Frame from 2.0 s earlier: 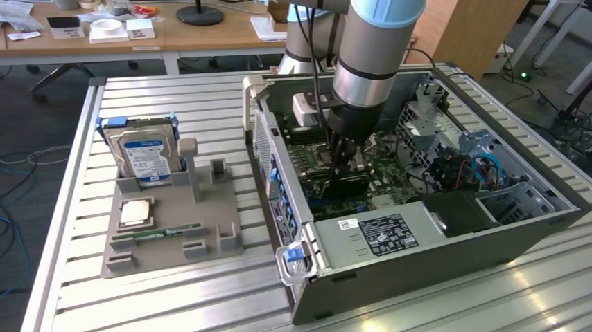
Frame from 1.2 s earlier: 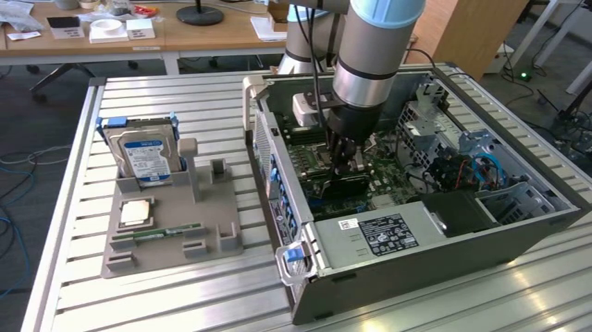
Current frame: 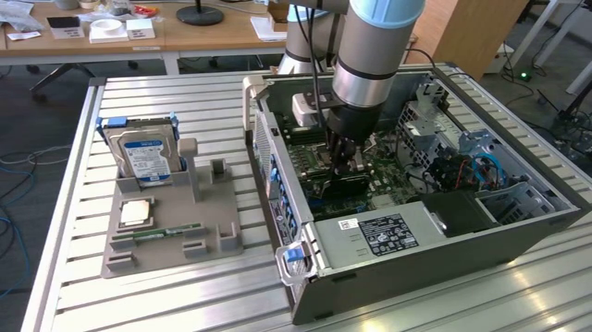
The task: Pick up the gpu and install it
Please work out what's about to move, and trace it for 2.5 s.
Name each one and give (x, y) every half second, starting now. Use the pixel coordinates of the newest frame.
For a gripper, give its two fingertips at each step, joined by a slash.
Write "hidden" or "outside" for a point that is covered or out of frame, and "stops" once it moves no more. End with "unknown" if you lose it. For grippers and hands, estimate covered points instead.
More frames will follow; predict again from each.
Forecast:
gripper: (333, 178)/(333, 179) (333, 178)/(333, 178) (334, 176)/(334, 176) (336, 173)/(336, 173) (338, 167)/(338, 167) (340, 160)/(340, 160)

